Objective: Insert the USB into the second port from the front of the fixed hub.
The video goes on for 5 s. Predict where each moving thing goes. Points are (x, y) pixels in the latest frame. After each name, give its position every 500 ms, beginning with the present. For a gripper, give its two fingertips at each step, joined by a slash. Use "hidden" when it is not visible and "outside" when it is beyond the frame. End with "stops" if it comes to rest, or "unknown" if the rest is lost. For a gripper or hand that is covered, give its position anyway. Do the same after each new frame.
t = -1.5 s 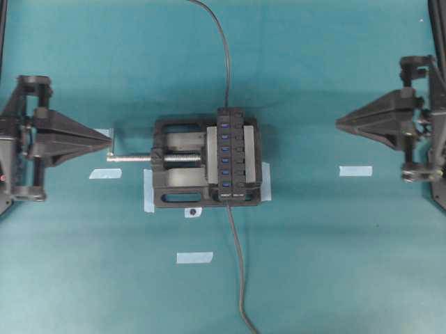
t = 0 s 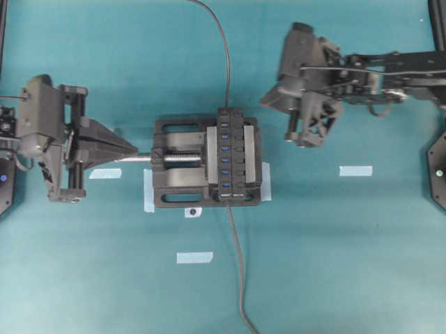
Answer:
robot's left gripper: (137, 144)/(136, 146) (143, 146)/(143, 148) (144, 146)/(143, 148) (144, 146)/(144, 148) (147, 149)/(147, 151) stops
robot's right gripper: (263, 100)/(263, 100) (244, 101)/(244, 100) (237, 105)/(237, 105) (237, 112)/(238, 99) (231, 130)/(234, 91) (222, 130)/(226, 91) (222, 126)/(225, 95) (223, 110)/(223, 108) (223, 110)/(223, 108) (222, 103)/(222, 101) (225, 103)/(226, 101)

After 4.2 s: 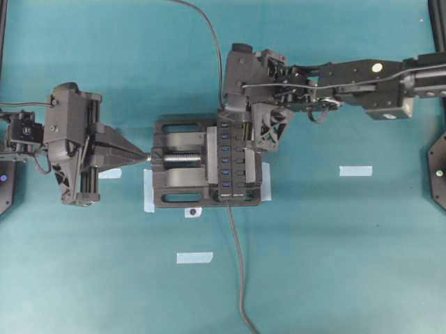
black USB plug with cable: (223, 109) (224, 102) (224, 108) (224, 121) (224, 137) (224, 154) (225, 164) (225, 167) stops
robot's right gripper: (223, 109)/(223, 107) (223, 101)/(224, 99) (226, 107)/(226, 105) (225, 120)/(225, 118) (223, 135)/(224, 132) (224, 150)/(224, 148) (224, 162)/(224, 160) (224, 164)/(224, 162) stops

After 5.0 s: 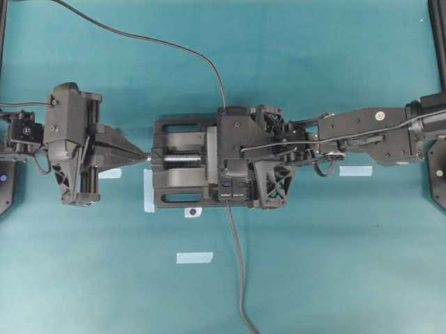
robot's right gripper: (225, 166)/(225, 165) (226, 167)/(226, 165) (230, 167)/(230, 165) (230, 167)/(230, 165) (233, 168)/(233, 166) (236, 170)/(236, 168) (236, 170)/(236, 168) (236, 170)/(236, 168) (235, 170)/(235, 167) (232, 187)/(231, 151) (231, 186)/(231, 149)

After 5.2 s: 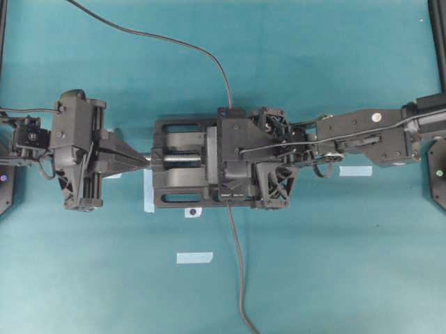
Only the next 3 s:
robot's right gripper: (232, 186)/(232, 149) (237, 186)/(236, 147) (249, 184)/(247, 145) (257, 185)/(255, 143) (272, 184)/(269, 142) (278, 188)/(274, 145) (280, 188)/(276, 146)

